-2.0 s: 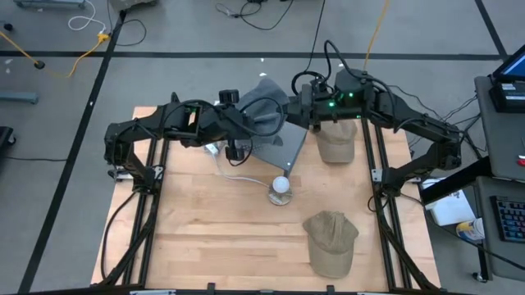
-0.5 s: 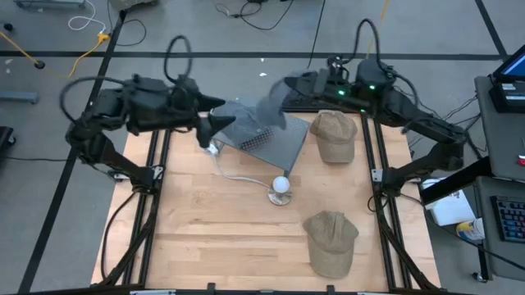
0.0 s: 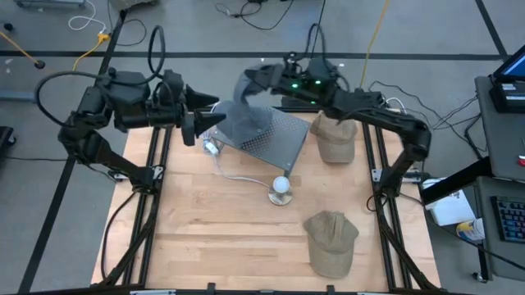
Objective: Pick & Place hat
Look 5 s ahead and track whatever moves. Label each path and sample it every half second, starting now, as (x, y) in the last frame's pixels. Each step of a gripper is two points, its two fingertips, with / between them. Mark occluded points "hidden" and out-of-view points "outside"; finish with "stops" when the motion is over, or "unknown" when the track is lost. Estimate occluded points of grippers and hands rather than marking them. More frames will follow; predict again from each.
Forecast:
blue-grey baseball cap: (244, 111) (243, 113) (242, 117) (241, 121) stops
robot's right gripper: (246, 71)/(246, 71) (225, 83)/(225, 83) (230, 94)/(230, 94) (240, 110)/(240, 109) (248, 117)/(249, 116) (250, 121)/(258, 116) (255, 123)/(266, 116) (291, 141)/(299, 129) (324, 142)/(331, 124) (339, 158)/(343, 139) (346, 172)/(346, 155)

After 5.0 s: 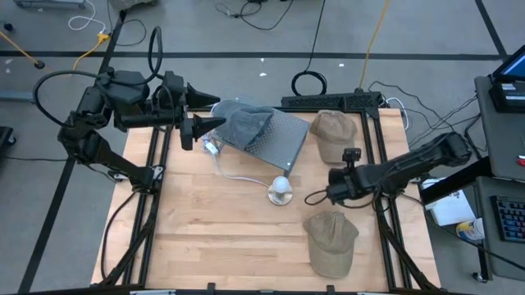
tan baseball cap: (335, 136) (335, 136) (335, 136) (334, 135) (337, 138) (330, 124) (316, 97) (287, 77) (299, 62) (294, 80) (288, 100)
robot's left gripper: (221, 99)/(227, 119) (221, 100)/(227, 119) (222, 102)/(227, 122) (222, 104)/(226, 123) (222, 107)/(226, 124) (224, 106)/(226, 120) (224, 94)/(230, 96) (237, 92)/(243, 85) (253, 80)/(252, 68) (247, 69)/(244, 53) (242, 90)/(246, 78)
robot's right gripper: (346, 172)/(346, 155) (335, 167)/(337, 151) (339, 158)/(341, 143) (340, 152)/(340, 145) (351, 143)/(351, 143) (356, 125)/(356, 125) (350, 97)/(350, 97) (327, 90)/(327, 90) (337, 77)/(337, 77) (330, 95)/(330, 95) (330, 105)/(330, 105)

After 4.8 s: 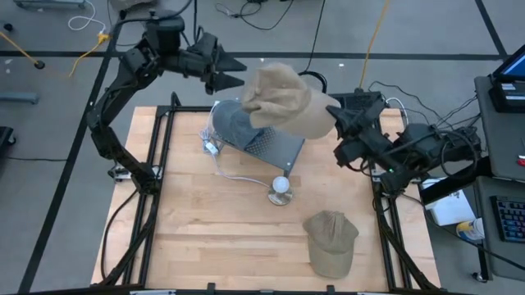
tan baseball cap: (287, 101) (289, 100) (284, 102) (279, 107) (278, 108) (274, 106) (274, 107) (275, 111) (277, 116) (276, 122) (278, 126)
robot's left gripper: (244, 84)/(247, 70) (244, 92)/(249, 80) (251, 89)/(254, 79) (252, 91)/(249, 79) (251, 96)/(252, 91) (250, 90)/(250, 90) (242, 68)/(242, 68) (250, 74)/(250, 73) (279, 95)/(279, 95) (283, 105)/(283, 106) (286, 106)/(286, 106)
robot's right gripper: (327, 106)/(327, 106) (329, 105)/(330, 105) (323, 112)/(323, 111) (321, 114)/(321, 114) (321, 114)/(321, 114) (320, 116)/(322, 113) (319, 135)/(325, 126) (307, 153)/(310, 143) (312, 152)/(314, 141) stops

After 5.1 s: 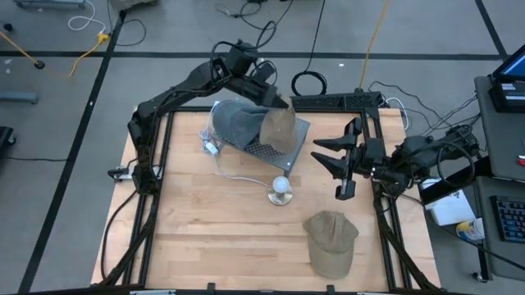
robot's left gripper: (288, 108)/(288, 108) (282, 116)/(282, 116) (268, 115)/(268, 115) (264, 114)/(264, 115) (261, 119)/(261, 119) (262, 114)/(267, 121) (256, 105)/(266, 116) (248, 94)/(258, 107) (233, 95)/(243, 109) (217, 113)/(223, 127) (206, 123)/(207, 144)
robot's right gripper: (312, 151)/(314, 142) (308, 157)/(310, 147) (307, 158)/(309, 148) (306, 160)/(308, 151) (300, 168)/(301, 160) (298, 171)/(300, 162) (298, 170)/(300, 161) (298, 170)/(300, 161) (298, 170)/(300, 160) (300, 161)/(304, 148) (299, 164)/(305, 146)

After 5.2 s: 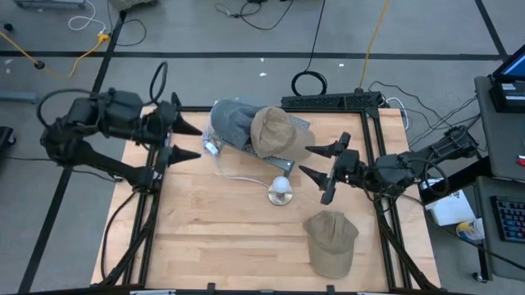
robot's left gripper: (203, 134)/(202, 155) (204, 157)/(197, 176) (206, 163)/(199, 181) (212, 170)/(205, 185) (212, 174)/(205, 187) (210, 182)/(200, 195) (209, 184)/(198, 198) (209, 185)/(199, 197) (208, 187)/(197, 199) (207, 188)/(196, 200) (207, 189)/(195, 202)
robot's right gripper: (299, 165)/(305, 148) (303, 174)/(309, 156) (298, 190)/(307, 173) (280, 238)/(282, 218) (320, 270)/(321, 254) outside/(344, 284) outside outside outside (331, 286)/(333, 274) (332, 278)/(333, 267)

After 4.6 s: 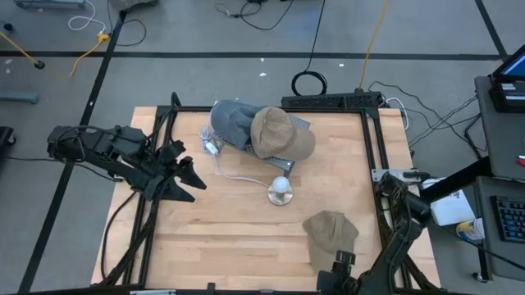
olive khaki baseball cap: (331, 243) (330, 232) (329, 222) (326, 215) (322, 209) (320, 206) (320, 206) (320, 206) (320, 205) (318, 202) (326, 224)
robot's right gripper: (331, 282)/(333, 270) (334, 275)/(335, 264) (337, 253)/(339, 245) (341, 248)/(342, 243) (337, 249)/(343, 245) (326, 251)/(333, 247) (344, 247)/(344, 232) (342, 236)/(340, 220) (336, 229)/(334, 216) (330, 226)/(330, 221) (346, 229)/(346, 229)

